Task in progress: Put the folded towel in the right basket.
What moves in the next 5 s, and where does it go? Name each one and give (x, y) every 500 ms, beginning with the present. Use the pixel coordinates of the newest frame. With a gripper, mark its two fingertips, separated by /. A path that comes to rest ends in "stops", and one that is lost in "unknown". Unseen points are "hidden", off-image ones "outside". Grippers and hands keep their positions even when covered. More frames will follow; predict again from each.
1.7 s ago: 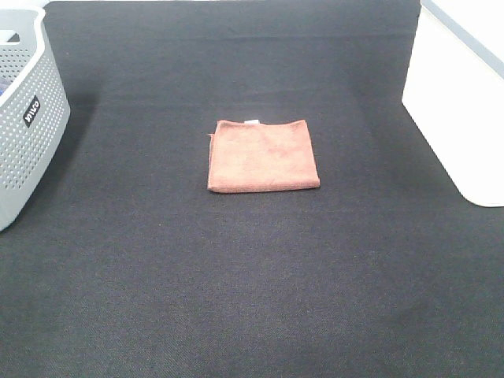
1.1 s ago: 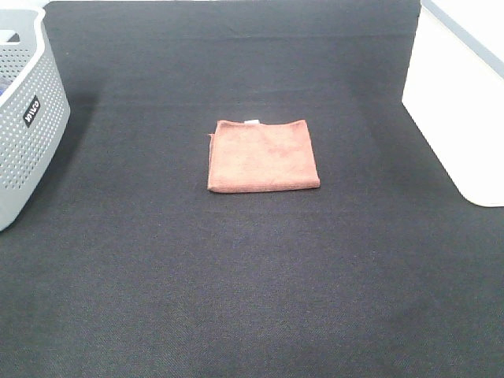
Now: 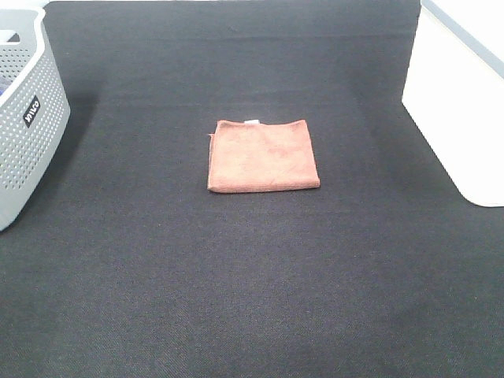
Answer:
black robot gripper: outside outside outside outside outside outside (476, 55)/(502, 60) (386, 86)/(422, 91) (296, 117)/(342, 123) (295, 132)/(336, 145) (290, 151)/(322, 158)

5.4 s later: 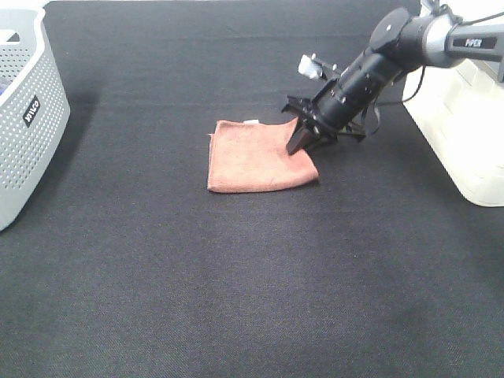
folded orange towel: (260, 156) (297, 95) (334, 33) (409, 27) (499, 37) hidden hidden hidden hidden hidden hidden

